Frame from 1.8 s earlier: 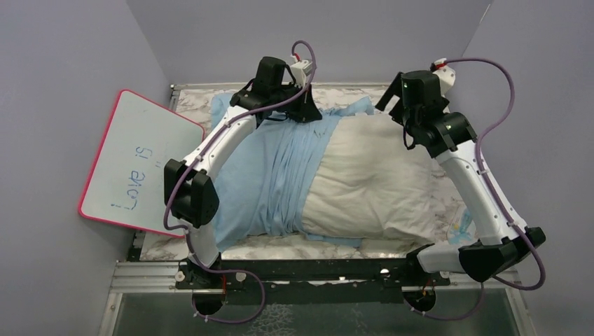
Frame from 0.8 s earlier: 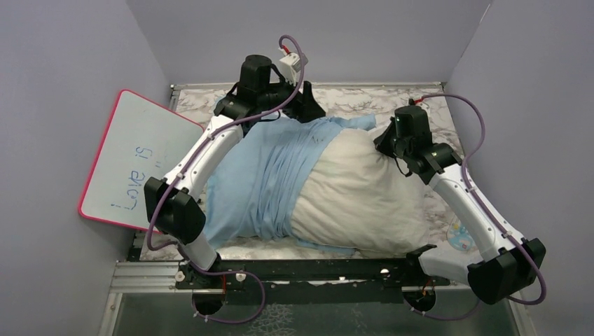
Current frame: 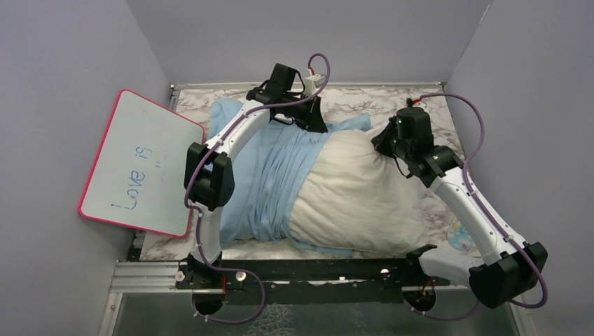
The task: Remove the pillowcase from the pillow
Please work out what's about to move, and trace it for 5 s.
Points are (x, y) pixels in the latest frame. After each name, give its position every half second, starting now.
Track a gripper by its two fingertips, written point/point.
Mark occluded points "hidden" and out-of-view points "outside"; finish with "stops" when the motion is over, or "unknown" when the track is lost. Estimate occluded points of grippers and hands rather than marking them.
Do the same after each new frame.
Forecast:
white pillow: (320, 186) (321, 184) (322, 184) (324, 184) (325, 183) (326, 182) (326, 182) (326, 180) (327, 178) (328, 177) (328, 165)
robot's left gripper: (325, 129)/(326, 130) (288, 115)/(291, 116) (270, 105)/(288, 111) (273, 119)/(273, 119) (237, 113)/(247, 112) (293, 103)/(309, 108) (293, 120)/(293, 120) (271, 114)/(282, 113) (280, 107)/(296, 110) (289, 121)/(305, 125) (269, 130)/(289, 133)
robot's right gripper: (374, 141)/(374, 141) (390, 136)/(390, 136) (390, 137)/(391, 138) (390, 132)/(390, 132) (393, 128)/(393, 128) (384, 130)/(384, 130) (387, 131)/(387, 131) (386, 127)/(387, 128) (372, 123)/(393, 129) (331, 200)/(341, 195) (324, 179)/(338, 181)

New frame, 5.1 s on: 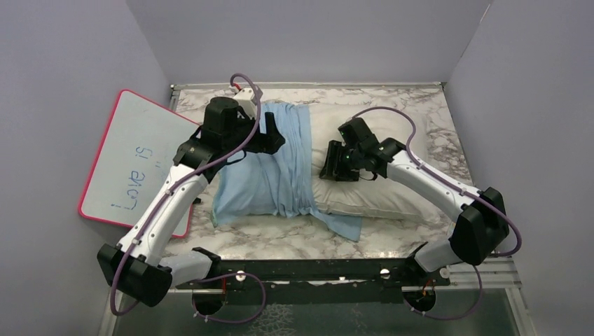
white pillow: (329, 162) (335, 151) stops
light blue pillowcase: (269, 166) (275, 144) (276, 144) (276, 145) (274, 142) stops
robot's left gripper: (263, 136)/(285, 139) (269, 177)/(287, 179) (255, 179)/(273, 176) (273, 179)/(273, 179) (254, 175)/(263, 173) (269, 180)/(285, 179) (285, 187)/(300, 187) (278, 186)/(290, 187) (286, 181)/(286, 181) (269, 177)/(269, 177) (277, 182)/(292, 183)
robot's right gripper: (322, 174)/(336, 177) (320, 160)/(333, 166) (321, 162)/(333, 169) (323, 163)/(334, 169) (326, 163)/(338, 169) stops

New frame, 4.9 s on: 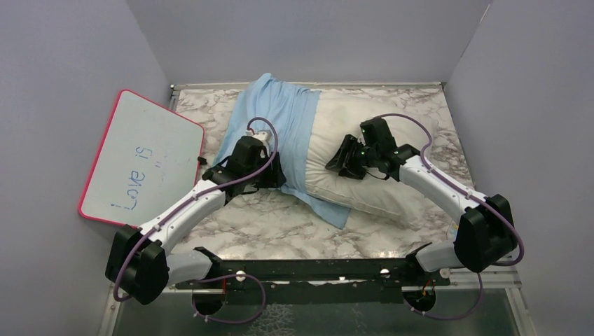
light blue pillowcase: (271, 141) (270, 141) (269, 141) (262, 139) (255, 137) (253, 137) (263, 143) (273, 149) (280, 149) (288, 158) (284, 158)
robot's left gripper: (273, 179)/(286, 179) (290, 201)/(304, 201) (297, 193)/(307, 190) (281, 185)/(281, 185) (270, 186)/(270, 186) (271, 185)/(271, 185) (259, 184)/(269, 182) (226, 147)/(255, 142) (255, 144)/(270, 139) (275, 163)/(275, 163) (258, 153)/(262, 152)
robot's right gripper: (328, 166)/(340, 173) (328, 166)/(340, 173) (328, 166)/(340, 173) (332, 165)/(345, 172) (336, 165)/(349, 168) (323, 178)/(345, 172) (338, 180)/(366, 177) (366, 177)/(394, 181) (359, 169)/(388, 173) (351, 153)/(381, 156) (348, 145)/(377, 149)

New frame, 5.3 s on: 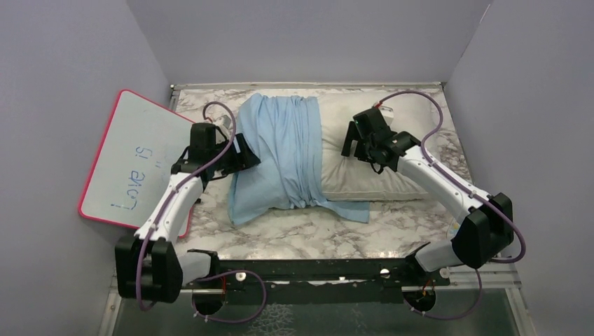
white pillow: (340, 149) (339, 149) (339, 149) (337, 147) (331, 148) (326, 149) (322, 150) (321, 150) (321, 150) (318, 151) (315, 151)
light blue pillowcase: (280, 157) (280, 156) (279, 155) (277, 149) (270, 151) (264, 152) (259, 153) (258, 154) (258, 154) (253, 153) (249, 153)
robot's left gripper: (245, 165)/(260, 160) (255, 190)/(270, 184) (286, 204)/(300, 198) (278, 191)/(278, 191) (260, 200)/(261, 200) (255, 199)/(255, 199) (257, 200)/(274, 197) (284, 205)/(303, 205) (288, 199)/(301, 197) (280, 196)/(280, 196) (260, 201)/(275, 199)
robot's right gripper: (347, 151)/(373, 157) (341, 153)/(367, 161) (341, 153)/(366, 162) (344, 151)/(367, 162) (336, 156)/(358, 166) stops

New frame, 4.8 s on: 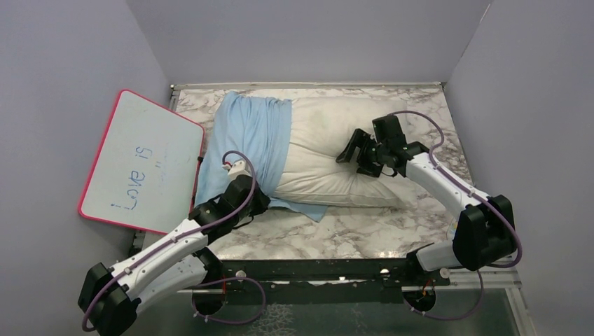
white pillow: (313, 151) (317, 150) (321, 150) (334, 153) (347, 154) stops
light blue pillowcase: (247, 152) (252, 154) (258, 158) (277, 166) (293, 169) (291, 167) (291, 167) (291, 167) (285, 166) (276, 166) (272, 165)
robot's left gripper: (267, 199)/(268, 199) (261, 175)/(285, 175) (219, 141)/(241, 132) (268, 161)/(278, 158) (267, 168)/(283, 166) (228, 171)/(246, 160) (245, 180)/(256, 168) (262, 168)/(264, 167) (233, 160)/(233, 160) (202, 163)/(202, 163) (188, 157)/(188, 157)
robot's right gripper: (340, 159)/(359, 170) (344, 159)/(363, 169) (348, 159)/(367, 170) (358, 153)/(378, 161) (335, 126)/(356, 129) (332, 133)/(351, 138) (330, 134)/(349, 139) (330, 134)/(349, 140) (332, 134)/(350, 140) (336, 135)/(353, 142) (337, 135)/(353, 142)

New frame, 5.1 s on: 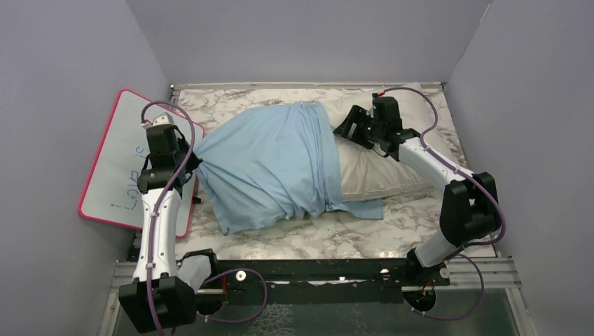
light blue pillowcase: (272, 165) (280, 165) (285, 166) (286, 166) (279, 165) (269, 164) (264, 163) (258, 163) (265, 164) (276, 166) (281, 165)
robot's left gripper: (196, 156)/(196, 156) (227, 169)/(231, 167) (243, 173)/(252, 163) (265, 169)/(266, 168) (225, 161)/(225, 161) (194, 156)/(194, 156) (186, 150)/(186, 150) (176, 147)/(176, 147) (232, 170)/(235, 168) (248, 170)/(256, 159) (262, 164)/(262, 164)
robot's right gripper: (337, 135)/(353, 142) (336, 135)/(353, 141) (336, 136)/(352, 143) (336, 136)/(352, 143) (337, 136)/(352, 144) (336, 136)/(351, 145) (341, 136)/(355, 145) (346, 135)/(359, 144) stops

